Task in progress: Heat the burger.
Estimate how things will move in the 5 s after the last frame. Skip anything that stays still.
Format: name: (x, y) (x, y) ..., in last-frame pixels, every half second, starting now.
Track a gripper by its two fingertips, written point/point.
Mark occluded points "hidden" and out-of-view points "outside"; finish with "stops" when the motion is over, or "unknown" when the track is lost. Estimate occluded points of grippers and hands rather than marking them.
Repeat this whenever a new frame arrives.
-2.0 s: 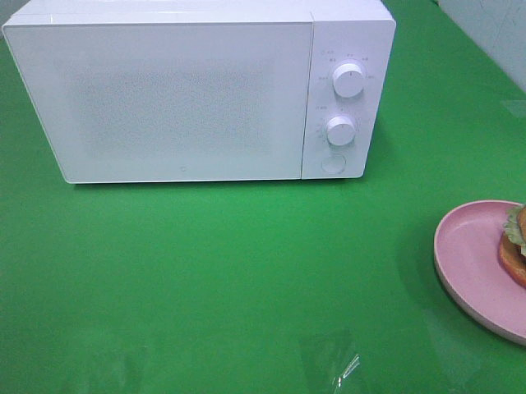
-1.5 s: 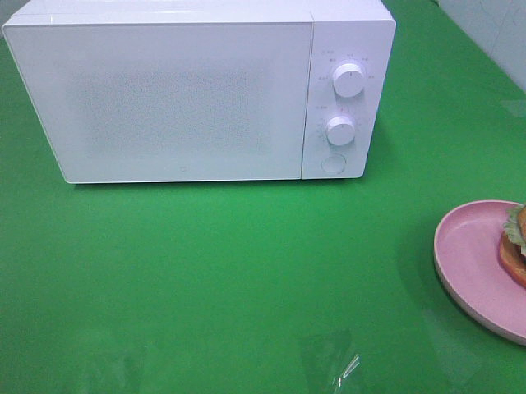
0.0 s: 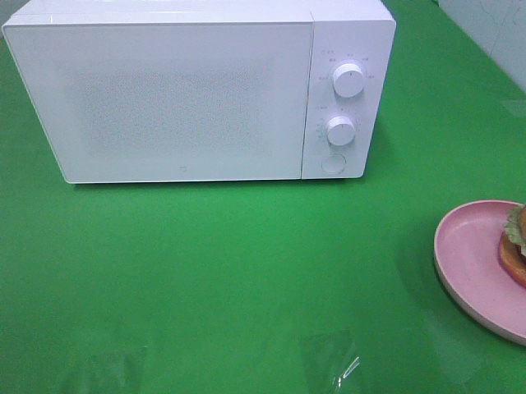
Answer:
black robot gripper: outside outside outside outside outside (326, 138)/(394, 138) (340, 136)/(378, 165) (348, 144)/(360, 186) (348, 182)/(349, 190) (340, 173)/(342, 179) (334, 164)/(335, 170)

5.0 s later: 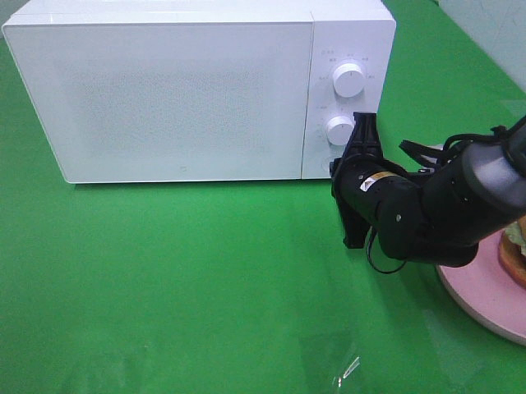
white microwave door: (168, 103) (168, 103) (168, 103) (167, 103) (161, 113) (130, 161) (103, 178) (98, 181) stops
black robot gripper: (334, 164)/(335, 170) (331, 163)/(332, 168) (334, 162)/(335, 167) (333, 160)/(334, 166) (328, 159)/(329, 164) (327, 159)/(328, 165) (327, 158)/(328, 164) (327, 155)/(328, 162) (328, 148)/(332, 166) (339, 177)/(360, 196) (377, 256)/(417, 247)

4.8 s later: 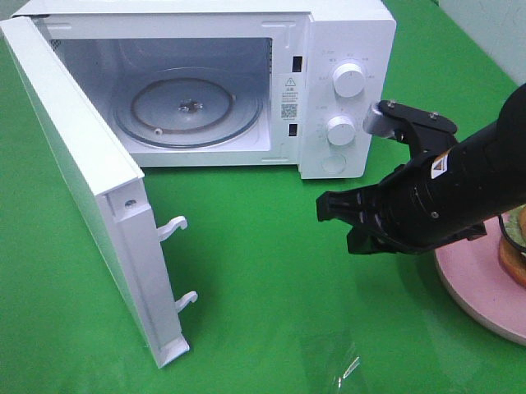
pink plate: (521, 271) (521, 271) (521, 271) (521, 271) (521, 271) (521, 271) (521, 271) (522, 271) (524, 265) (524, 256) (524, 249)
burger with lettuce: (524, 245) (524, 245) (524, 245) (524, 245) (524, 245) (524, 245) (524, 245) (524, 244) (524, 236) (524, 227) (524, 219)
black robot gripper: (355, 245)/(394, 240) (410, 273)/(450, 259) (440, 262)/(484, 247) (469, 250)/(518, 235) (459, 253)/(516, 237) (433, 268)/(502, 249) (423, 286)/(485, 267) (433, 286)/(472, 273) (446, 284)/(465, 274) (462, 283)/(476, 273) (473, 283)/(485, 273)

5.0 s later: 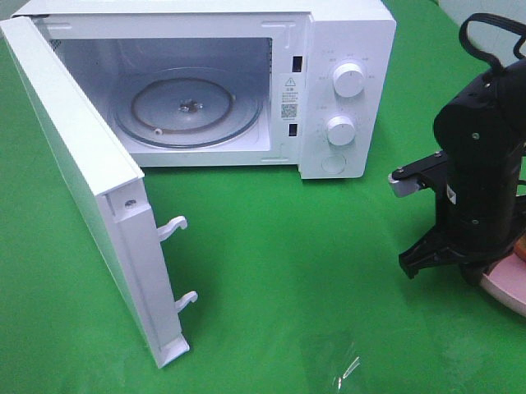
pink plate: (524, 249) (524, 245) (524, 249) (520, 259) (499, 251) (467, 231) (436, 211) (388, 195) (340, 202) (321, 204) (306, 185)
burger with lettuce: (524, 219) (524, 214) (524, 210) hidden (505, 209) (464, 187) (423, 165) (366, 147) (309, 157) (285, 163) (271, 146)
black robot gripper: (473, 283)/(485, 273) (466, 282)/(478, 273) (465, 294)/(476, 285) (476, 316)/(485, 307) (483, 314)/(490, 303) (474, 292)/(479, 280) (466, 270)/(468, 257) (439, 255)/(439, 242) (400, 266)/(397, 253) (385, 261)/(381, 249) (378, 232)/(374, 220)

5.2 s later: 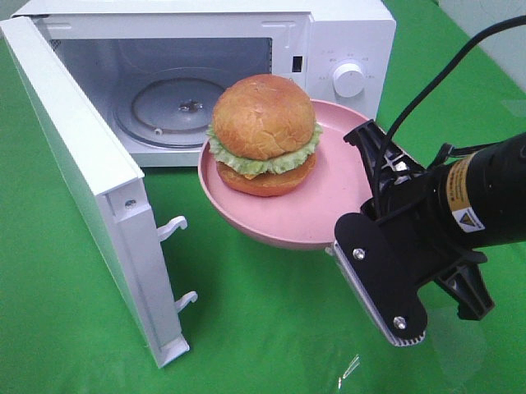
pink plate: (298, 174) (297, 186) (292, 180) (275, 169) (220, 163) (196, 144) (190, 138) (185, 131) (179, 125) (175, 115) (173, 117)
burger with lettuce: (264, 135) (263, 148) (259, 143) (242, 134) (188, 130) (166, 114) (163, 107) (161, 99) (158, 92) (155, 85) (153, 88)
black robot gripper: (374, 218)/(369, 206) (377, 224)/(372, 212) (373, 217)/(368, 206) (350, 203)/(345, 191) (293, 191)/(288, 181) (260, 171)/(255, 161) (248, 163)/(244, 153) (237, 154)/(233, 145) (225, 146)/(222, 137) (213, 137)/(210, 128) (206, 139)/(202, 130)

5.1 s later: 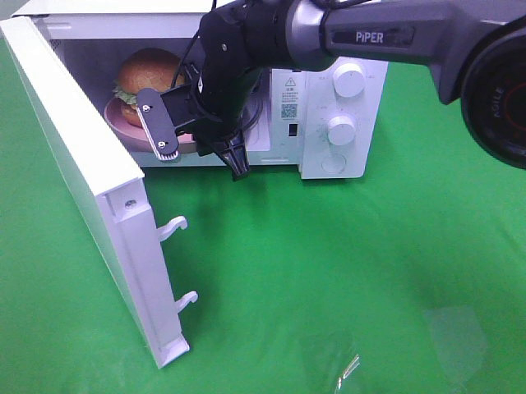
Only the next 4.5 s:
pink plate: (173, 117) (184, 112) (188, 111) stops
burger with lettuce: (152, 89) (165, 84) (170, 83) stops
black robot gripper: (205, 140)/(201, 131) (211, 139)/(207, 127) (213, 140)/(208, 119) (214, 141)/(207, 107) (226, 152)/(217, 104) (247, 161)/(239, 107) (284, 152)/(297, 126) (322, 144)/(355, 146) outside outside

